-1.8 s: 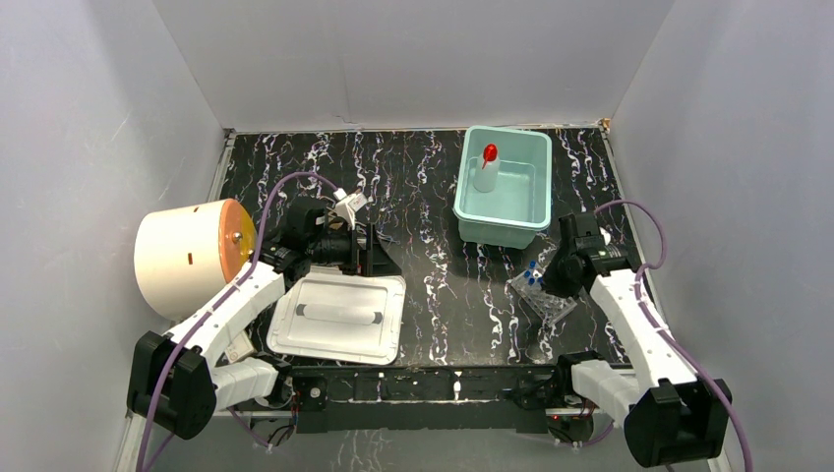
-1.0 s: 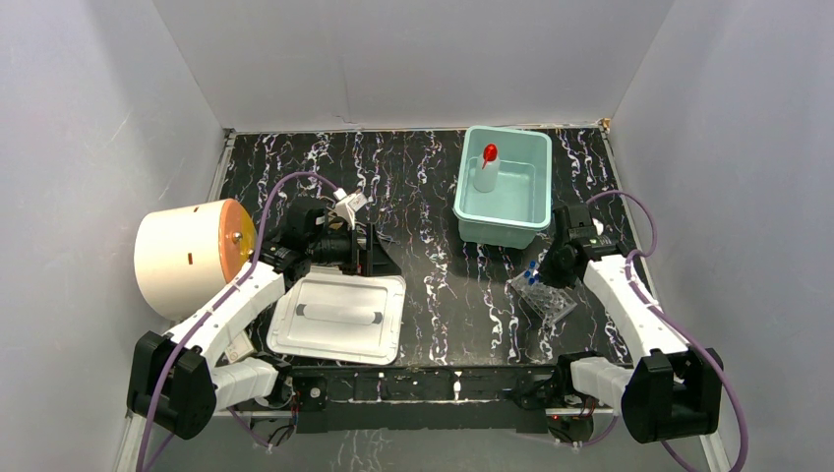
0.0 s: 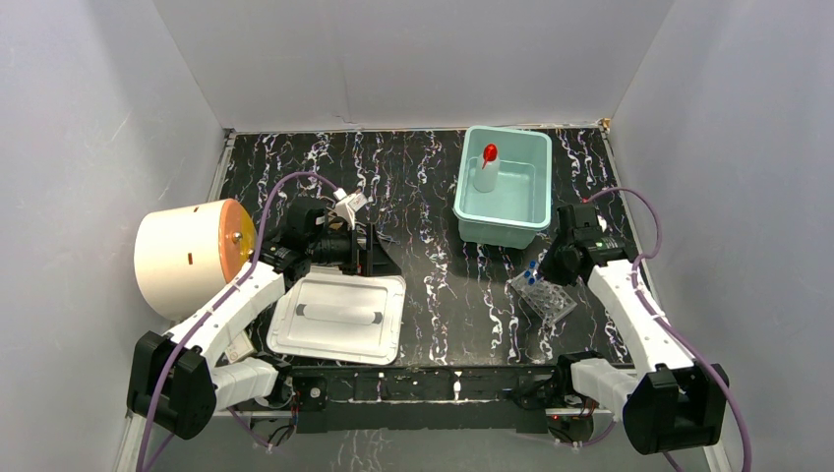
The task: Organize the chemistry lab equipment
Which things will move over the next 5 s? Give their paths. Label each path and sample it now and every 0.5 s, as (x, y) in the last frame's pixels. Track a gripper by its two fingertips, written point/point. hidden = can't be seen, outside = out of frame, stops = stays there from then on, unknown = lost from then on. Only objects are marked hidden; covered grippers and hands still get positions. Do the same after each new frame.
tan bristle test tube brush: hidden hidden (354, 231) (354, 231) (354, 231) (354, 231) (352, 227) hidden (338, 160) (473, 104) (520, 163)
robot's left gripper: (383, 268)/(400, 271) (373, 257)/(395, 258) (326, 239)/(356, 228) (257, 190)/(292, 172) (273, 192)/(310, 178) (271, 194)/(308, 180) (272, 196)/(309, 182) (275, 196)/(311, 182) (276, 192)/(312, 178) (294, 215)/(328, 202) (311, 223)/(344, 210)
robot's right gripper: (540, 272)/(546, 276) (541, 239)/(553, 244) (449, 218)/(469, 216) (371, 229)/(391, 219) (359, 220)/(372, 214) (337, 230)/(350, 222) (350, 227)/(356, 223) (347, 226)/(347, 226) (359, 168)/(359, 168) (487, 125)/(487, 125) (523, 150)/(523, 150)

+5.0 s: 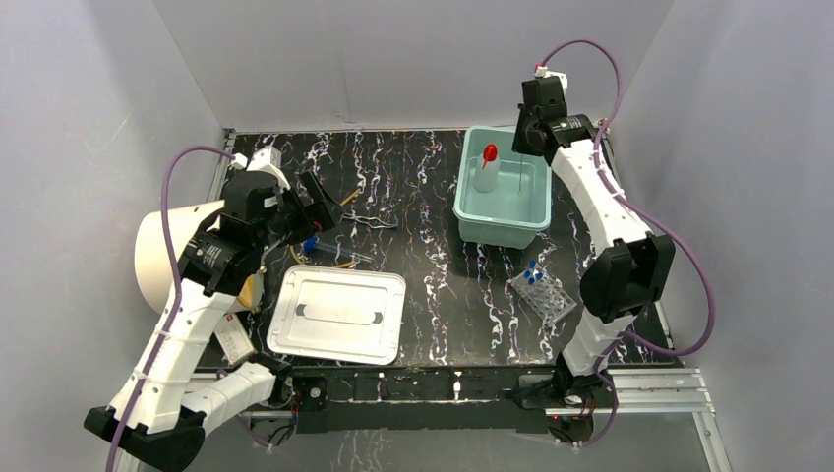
tan bristle test tube brush: (520, 162) (517, 183) (515, 196) (513, 197) hidden (512, 196) stops
clear graduated cylinder with blue base: (336, 249) (336, 249) (336, 249) (336, 249) (336, 249) (336, 249) (336, 249) (335, 252) (326, 271) stops
robot's left gripper: (309, 222)/(342, 209) (317, 231)/(349, 219) (320, 230)/(352, 218) (319, 229)/(351, 218) (287, 190)/(321, 177) (235, 175)/(273, 158) (240, 180)/(278, 164) (246, 185)/(285, 169) stops
robot's right gripper: (523, 145)/(523, 145) (519, 181)/(519, 181) (514, 191)/(518, 192) (506, 156)/(515, 157) (439, 184)/(448, 182) (360, 220)/(369, 217) (315, 221)/(323, 217) (327, 240)/(335, 236) (318, 260)/(346, 238) (303, 286)/(322, 261) (307, 277)/(322, 261)

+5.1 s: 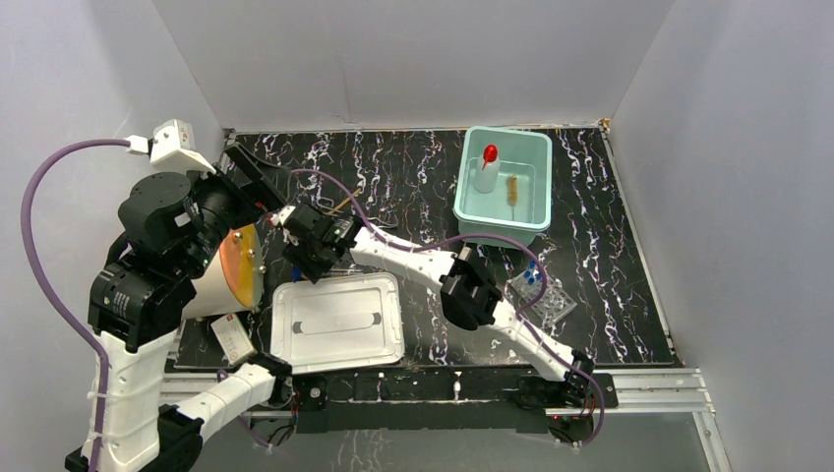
clear graduated cylinder with blue base: (326, 271) (326, 270) (330, 262) (330, 259) (332, 253) (332, 250) hidden (354, 173) (411, 224) (354, 233) (351, 233)
robot's left gripper: (248, 185)/(287, 169) (250, 185)/(289, 170) (253, 187)/(291, 172) (255, 188)/(294, 173) (259, 190)/(298, 175) (260, 191)/(299, 176) (257, 187)/(296, 172) (254, 185)/(293, 169) (267, 191)/(305, 177) (295, 205)/(331, 192) (329, 236)/(354, 230)
robot's right gripper: (307, 277)/(323, 260) (310, 282)/(324, 264) (319, 269)/(333, 253) (315, 266)/(330, 251) (322, 254)/(334, 244) (327, 257)/(334, 249) (336, 241)/(342, 234) (367, 179)/(377, 173) (497, 161)/(510, 161) (458, 175)/(475, 174) (444, 185)/(462, 185)

